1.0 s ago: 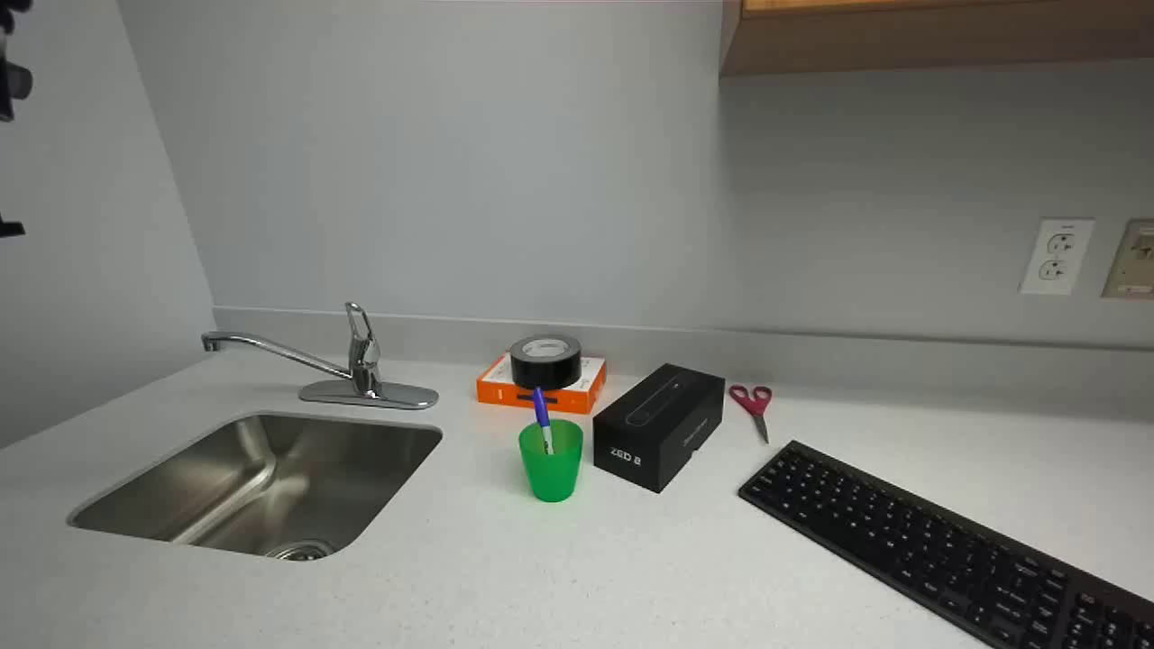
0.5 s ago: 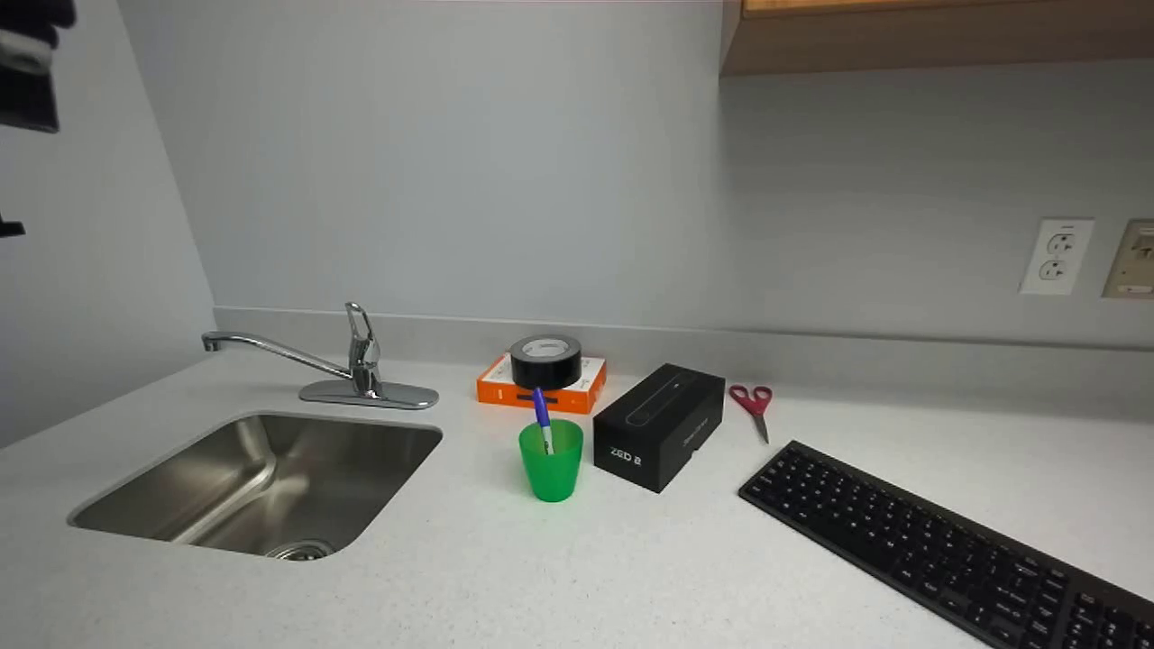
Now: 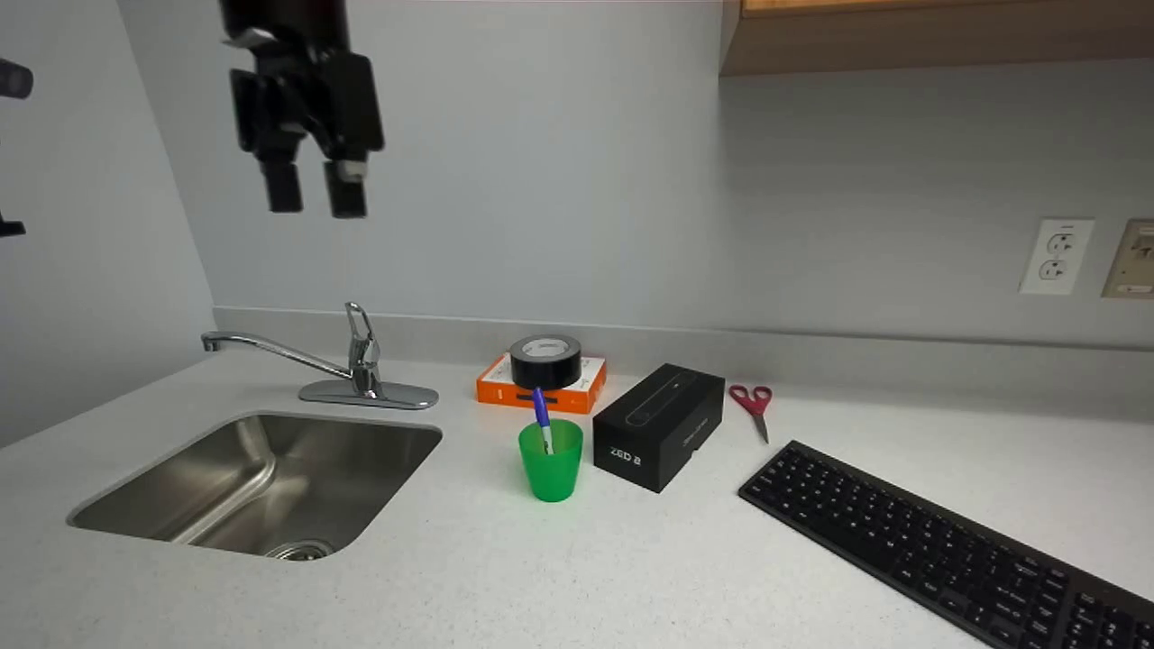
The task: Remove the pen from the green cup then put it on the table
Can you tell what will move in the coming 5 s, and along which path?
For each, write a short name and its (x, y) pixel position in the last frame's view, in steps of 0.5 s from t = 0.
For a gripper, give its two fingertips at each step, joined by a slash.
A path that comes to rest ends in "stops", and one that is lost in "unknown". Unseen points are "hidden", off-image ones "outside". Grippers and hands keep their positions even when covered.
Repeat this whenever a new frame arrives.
blue-capped marker pen: (546, 438) (546, 438) (546, 438) (546, 438) (546, 438) (546, 438) (546, 438) (547, 438) (545, 434) (528, 419) (532, 390)
green plastic cup: (552, 460) (552, 460) (552, 460) (552, 460) (552, 460) (552, 460) (552, 460) (552, 460) (540, 459) (507, 458) (507, 458)
gripper: (350, 214)/(292, 211) (453, 270)/(399, 257) (468, 268)/(413, 256) (538, 336)/(486, 326) (556, 369)/(508, 357) (558, 388)/(512, 375) (559, 405)/(518, 392) (563, 410)/(534, 401) (557, 402)/(551, 400) (557, 388)/(552, 386) (567, 339)/(562, 337)

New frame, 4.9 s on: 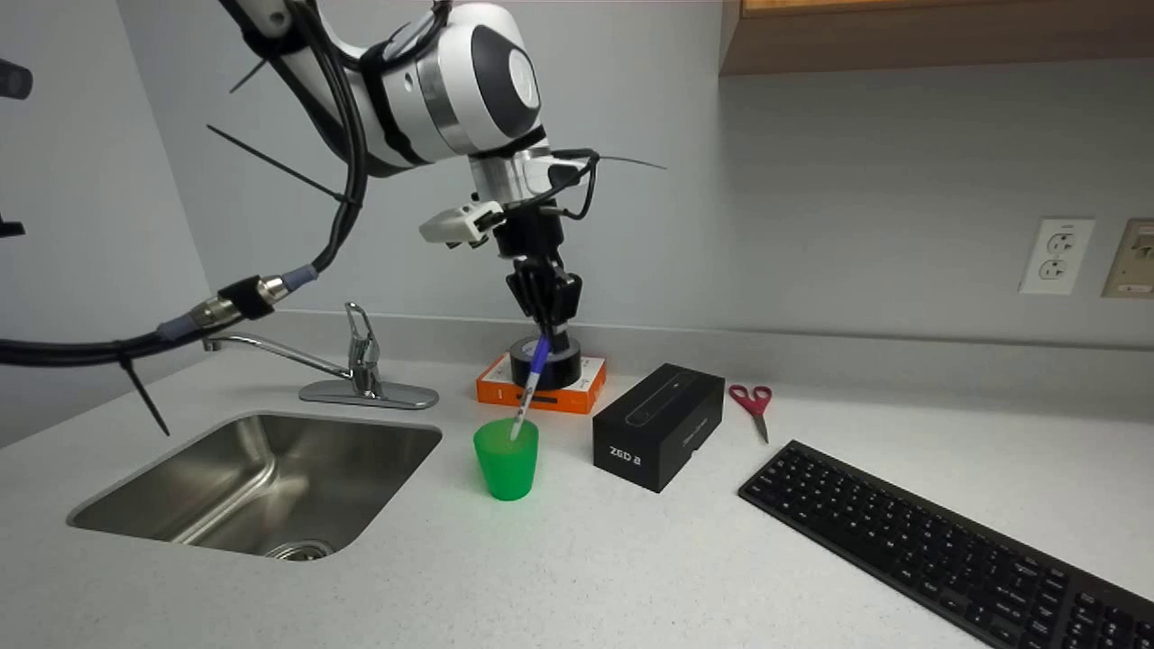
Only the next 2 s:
blue-capped marker pen: (528, 388) (544, 404) (556, 515) (580, 584) (603, 606)
gripper: (562, 353)/(557, 351) (589, 363)/(583, 362) (604, 482)/(598, 481) (615, 531)/(604, 529) (633, 517)/(593, 509)

